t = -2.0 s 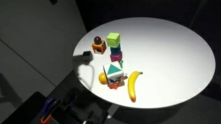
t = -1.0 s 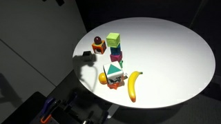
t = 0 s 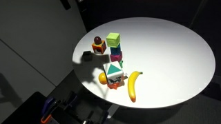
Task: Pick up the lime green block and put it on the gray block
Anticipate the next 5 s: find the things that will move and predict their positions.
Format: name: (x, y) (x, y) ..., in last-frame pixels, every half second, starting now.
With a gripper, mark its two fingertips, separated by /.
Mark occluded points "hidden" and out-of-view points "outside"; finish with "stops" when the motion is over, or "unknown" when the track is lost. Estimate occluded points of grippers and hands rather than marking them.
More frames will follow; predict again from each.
gripper: (83, 11)/(69, 10) (96, 19)/(80, 17) (107, 24)/(89, 22) (110, 24)/(92, 23) (110, 25)/(92, 24) (112, 32)/(95, 30) (115, 37)/(98, 33) (118, 37)/(102, 33) (121, 36)/(105, 34) (121, 37)/(105, 35) (120, 38)/(105, 36)

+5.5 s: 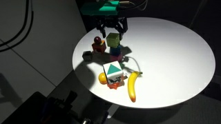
lime green block: (113, 40) (113, 40) (113, 34) (104, 30) (96, 33) (95, 34) (94, 35) (90, 37) (87, 40) (85, 44) (83, 47)
gripper: (120, 40)/(105, 38) (117, 42)/(109, 41) (117, 36)/(108, 35) (109, 32)/(99, 32) (101, 34)/(91, 35) (100, 35)/(91, 36) (100, 36)/(91, 37) (96, 38)/(86, 39) (91, 41)/(83, 42) (89, 44)/(81, 46) (87, 47)/(79, 49)

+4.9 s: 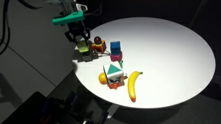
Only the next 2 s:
lime green block: (83, 46) (83, 48) (83, 49) (84, 50) (84, 51)
gripper: (87, 46)/(79, 48) (87, 49)/(79, 50) (87, 49)/(80, 50) (88, 50)/(80, 51) (88, 51)/(81, 52)

